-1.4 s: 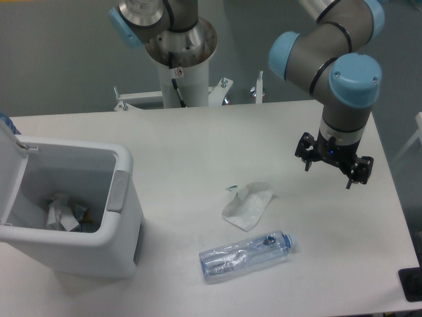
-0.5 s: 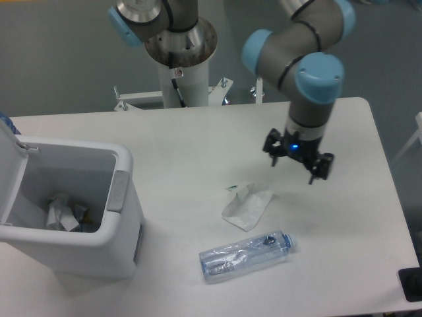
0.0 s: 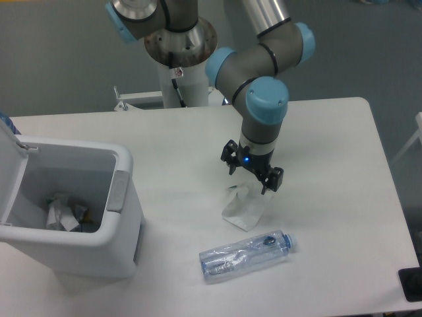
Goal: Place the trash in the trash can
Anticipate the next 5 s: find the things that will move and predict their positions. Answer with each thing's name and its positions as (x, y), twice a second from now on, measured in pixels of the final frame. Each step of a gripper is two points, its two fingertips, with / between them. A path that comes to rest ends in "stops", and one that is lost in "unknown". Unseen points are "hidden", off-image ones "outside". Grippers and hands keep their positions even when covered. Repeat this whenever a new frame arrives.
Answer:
white plastic wrapper: (247, 205) (249, 208) (252, 212) (250, 214) (236, 213) (223, 213) (158, 199) (97, 203) (85, 213) stops
gripper: (261, 191)/(231, 173) (245, 195)/(233, 188) (243, 195)/(243, 195) (242, 197)/(242, 197) (241, 194)/(241, 194) (230, 204)/(230, 204) (147, 174)/(147, 174) (101, 175)/(70, 156) (109, 178)/(61, 149) (187, 224)/(138, 204) (238, 258)/(197, 234)

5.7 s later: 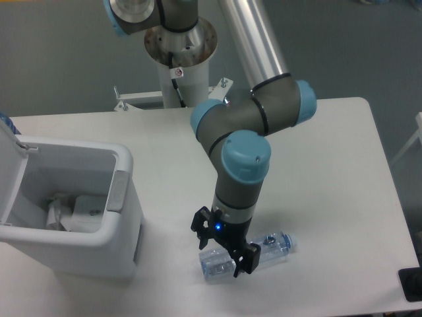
clear plastic bottle: (246, 256) (246, 256) (246, 256) (247, 255) (249, 250) (252, 245) (234, 246) (216, 248) (182, 238) (135, 219) (88, 200)
gripper: (237, 274)/(205, 249) (226, 273)/(199, 246) (220, 277)/(196, 249) (222, 282)/(199, 253) (220, 279)/(205, 261) (222, 280)/(211, 266) (240, 300)/(222, 290) (224, 292)/(202, 279) (172, 242)/(145, 222) (49, 224)/(20, 198) (12, 234)/outside

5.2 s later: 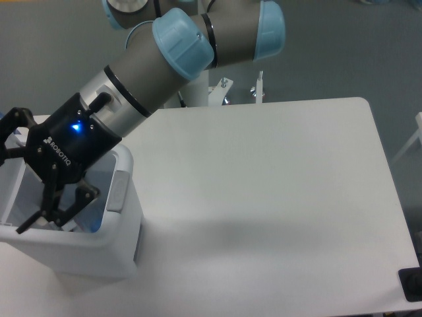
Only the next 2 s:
gripper: (25, 229)/outside (131, 240)/(81, 197) (286, 249)/(237, 228) (338, 231)/(291, 221) (346, 213)/(305, 201)

